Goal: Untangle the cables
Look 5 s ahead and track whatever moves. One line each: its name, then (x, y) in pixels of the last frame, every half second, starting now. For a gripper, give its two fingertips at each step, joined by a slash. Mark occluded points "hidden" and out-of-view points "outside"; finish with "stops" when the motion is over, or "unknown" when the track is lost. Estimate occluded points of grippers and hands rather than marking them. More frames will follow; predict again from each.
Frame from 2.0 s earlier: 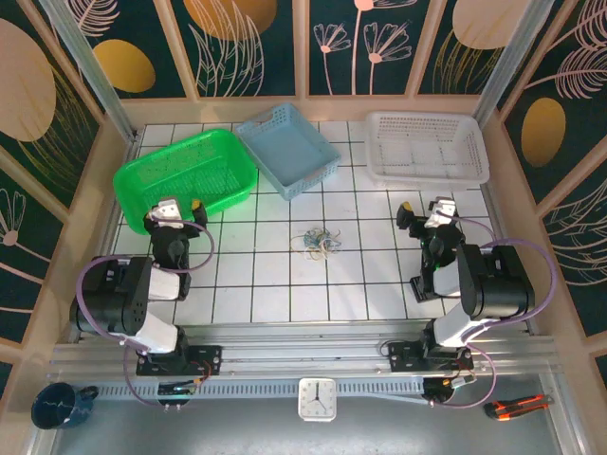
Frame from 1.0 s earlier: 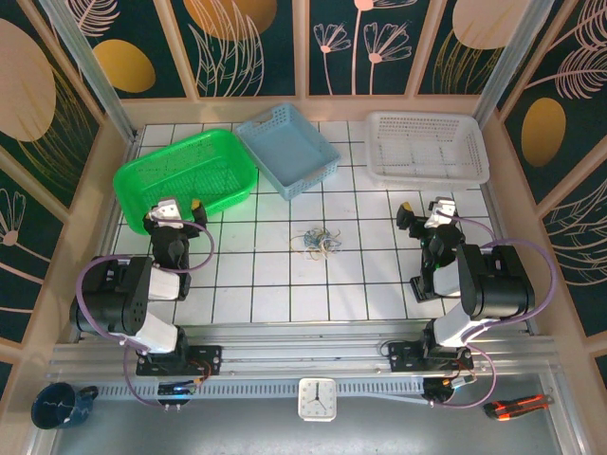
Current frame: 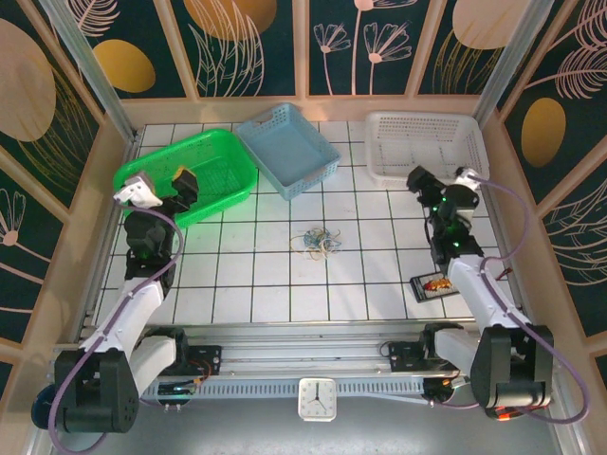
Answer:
tangled cable bundle: (319, 244) (316, 245) (308, 251) (304, 254) (302, 256) (302, 256) (302, 256) (302, 256) (302, 256) (303, 255) (308, 249)
blue cable: (319, 240) (316, 241) (307, 246) (303, 249) (302, 251) (302, 251) (302, 251) (302, 251) (302, 251) (303, 250) (308, 241)
thin brown cable: (320, 243) (317, 244) (308, 249) (304, 252) (302, 253) (302, 253) (302, 253) (302, 253) (302, 253) (303, 252) (307, 246)
thin brown cable: (317, 245) (314, 246) (307, 251) (303, 253) (302, 255) (302, 255) (302, 255) (302, 255) (302, 255) (303, 254) (307, 248)
robot's left gripper: (150, 179)/(181, 168) (211, 189)/(236, 185) (220, 210)/(245, 201) (223, 212)/(247, 203) (230, 216)/(253, 206) (232, 216)/(255, 206) (232, 216)/(255, 206) stops
robot's right gripper: (421, 169)/(446, 186) (339, 217)/(362, 223) (299, 238)/(318, 239) (309, 221)/(328, 224) (291, 252)/(304, 254) (303, 220)/(316, 217) (298, 240)/(312, 234) (298, 242)/(313, 234) (295, 241)/(311, 233) (299, 242)/(312, 236) (312, 231)/(312, 231)

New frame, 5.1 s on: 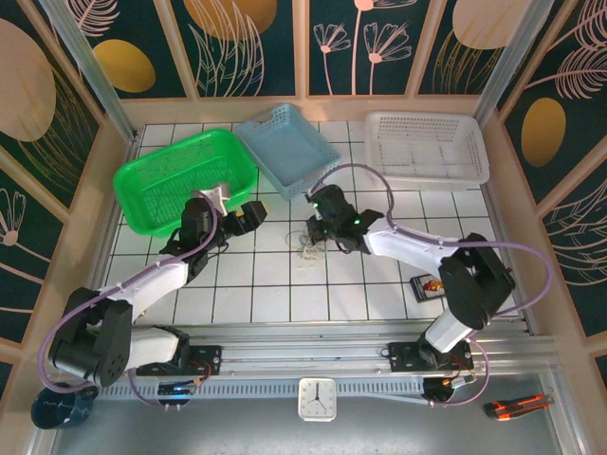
tangled cable bundle: (309, 248) (323, 231) (319, 249) (319, 244) (313, 249) (308, 254) (315, 226) (312, 234) (307, 249) stops
blue cable: (309, 240) (321, 224) (320, 242) (321, 236) (317, 229) (312, 221) (323, 187) (321, 197) (315, 215) (314, 228) (312, 228)
thin brown cable: (308, 245) (322, 229) (319, 246) (318, 242) (313, 246) (309, 250) (317, 222) (315, 230) (310, 246) (310, 252) (310, 252)
thin brown cable: (308, 247) (323, 231) (319, 249) (319, 244) (314, 248) (308, 253) (316, 226) (313, 234) (308, 249) stops
robot's left gripper: (243, 214)/(264, 206) (275, 222)/(298, 225) (279, 214)/(304, 223) (291, 225)/(315, 238) (306, 218)/(324, 228) (299, 238)/(314, 245) (298, 240)/(313, 247) (294, 243)/(311, 251) (296, 227)/(315, 237) (304, 198)/(320, 209) (313, 203)/(322, 210)
robot's right gripper: (315, 223)/(315, 223) (318, 205)/(318, 205) (315, 217)/(315, 217) (313, 213)/(313, 213) (308, 216)/(308, 216) (317, 172)/(317, 172) (345, 128)/(345, 128) (343, 127)/(343, 127) (328, 169)/(328, 169) (315, 183)/(315, 183) (314, 185)/(314, 185)

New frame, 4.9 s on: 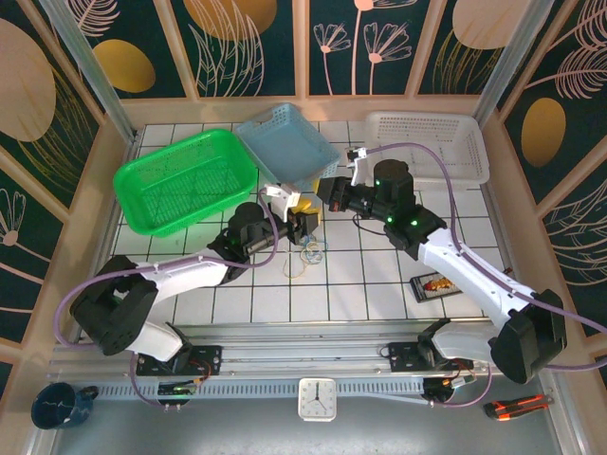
tangled cable bundle: (306, 254) (306, 254) (306, 254) (308, 255) (316, 264) (316, 262) (316, 255) (310, 255) (322, 246) (337, 235) (346, 228)
blue cable: (312, 228) (312, 228) (312, 229) (312, 231) (311, 237) (312, 236) (317, 229) (313, 225) (325, 207) (340, 187) (348, 171)
thin brown cable: (310, 252) (310, 252) (310, 252) (311, 253) (317, 260) (317, 258) (318, 252) (312, 251) (323, 242) (338, 231) (346, 224)
thin brown cable: (308, 254) (308, 254) (308, 254) (310, 255) (316, 263) (316, 261) (317, 255) (311, 255) (322, 246) (338, 235) (346, 229)
robot's left gripper: (311, 203)/(320, 210) (321, 205)/(321, 205) (321, 204)/(321, 204) (326, 210)/(326, 210) (331, 212)/(331, 212) (331, 210)/(334, 215) (309, 217)/(325, 232) (320, 226)/(327, 232) (322, 222)/(322, 223) (308, 246)/(315, 251) (307, 230)/(322, 241)
robot's right gripper: (314, 184)/(314, 184) (314, 185)/(314, 185) (322, 185)/(334, 184) (315, 197)/(328, 192) (313, 204)/(324, 196) (315, 199)/(315, 199) (319, 189)/(319, 189) (309, 188)/(309, 188) (338, 143)/(338, 143) (363, 94)/(363, 94) (350, 115)/(350, 115)

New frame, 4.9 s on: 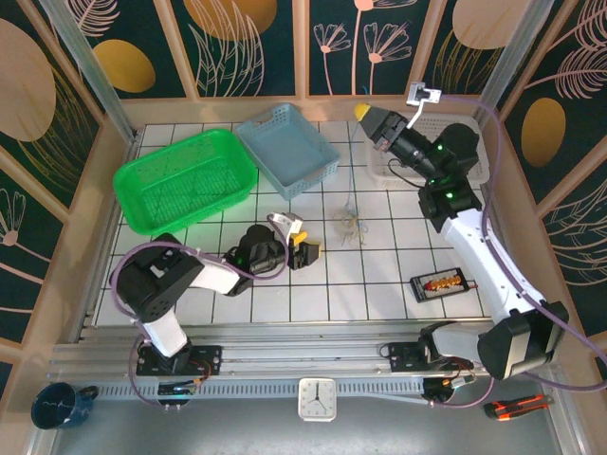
tangled cable bundle: (350, 226) (329, 240) (312, 251) (312, 249) (315, 250) (317, 254) stops
blue cable: (353, 171) (330, 173) (315, 171) (340, 146) (392, 91) (388, 115) (368, 104) (373, 115) (385, 134) (397, 154) (397, 155)
thin brown cable: (350, 222) (332, 232) (317, 238) (317, 230) (333, 226) (339, 237) (338, 244) stops
thin brown cable: (350, 227) (331, 239) (316, 248) (316, 246) (319, 246) (324, 252) stops
robot's left gripper: (307, 235)/(320, 245) (319, 219)/(332, 231) (321, 241)/(327, 245) (322, 241)/(323, 242) (319, 246)/(320, 247) (314, 239)/(325, 246) (305, 219)/(327, 233) (288, 209)/(314, 219) (280, 208)/(308, 217) stops
robot's right gripper: (357, 107)/(357, 107) (314, 135)/(314, 135) (311, 95)/(311, 95) (351, 56)/(351, 56) outside (420, 49)/(420, 49) (395, 54)/(395, 54) (385, 35)/(385, 35) (416, 11)/(416, 11) (405, 99)/(405, 99) (421, 96)/(434, 106)

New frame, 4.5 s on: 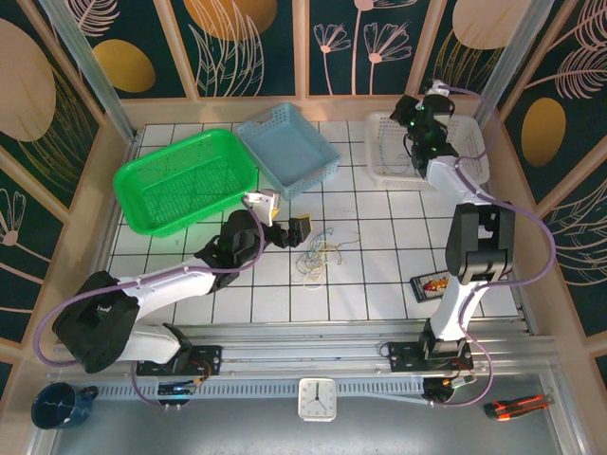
thin brown cable: (338, 246) (338, 246) (338, 246) (338, 246) (338, 246) (338, 246) (337, 228) (331, 213) (326, 196) (324, 181) (318, 167)
robot's left gripper: (279, 207)/(307, 216) (280, 207)/(308, 216) (280, 209)/(307, 217) (272, 224)/(298, 228) (270, 208)/(297, 210) (274, 211)/(300, 213) (277, 212)/(302, 215) (289, 209)/(313, 218) (314, 217)/(333, 229) (300, 219)/(322, 231) (278, 211)/(301, 225)
robot's right gripper: (405, 98)/(405, 98) (421, 96)/(434, 105) (399, 116)/(418, 128) (351, 181)/(369, 187) (345, 235)/(369, 238) (348, 237)/(365, 238) (353, 220)/(353, 220) (341, 197)/(341, 197) (334, 181)/(334, 181) (336, 159)/(336, 159) (340, 157)/(340, 157)

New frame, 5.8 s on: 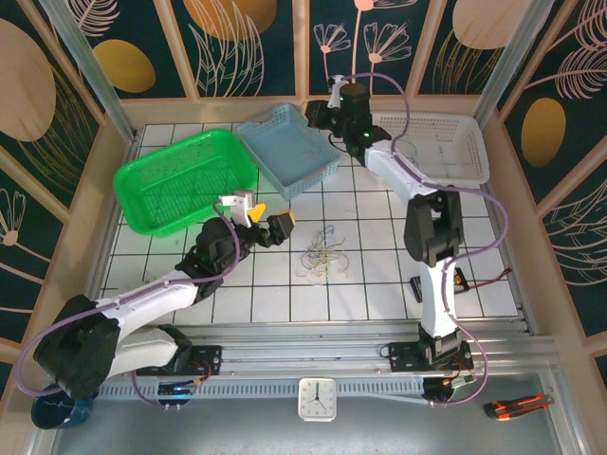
thin brown cable: (300, 138) (293, 152) (293, 157) stops
thin brown cable: (333, 260) (333, 260) (333, 260) (333, 260) (333, 260) (333, 260) (330, 250) (326, 235) (325, 219) (314, 179) (305, 152)
robot's left gripper: (265, 205)/(290, 211) (264, 208)/(290, 211) (265, 201)/(291, 202) (270, 212)/(296, 213) (282, 216)/(305, 217) (284, 215)/(307, 216) (284, 214)/(307, 215) (285, 213)/(308, 215) (287, 212)/(309, 215) (278, 201)/(299, 200) (260, 207)/(280, 200)
robot's right gripper: (308, 107)/(308, 107) (291, 121)/(304, 123) (308, 134)/(322, 135) (337, 220)/(351, 220) (355, 257)/(367, 259) (347, 266)/(358, 267) (346, 260)/(347, 260) (343, 224)/(343, 224) (340, 224)/(340, 224) (338, 200)/(338, 200) (312, 140)/(312, 140)

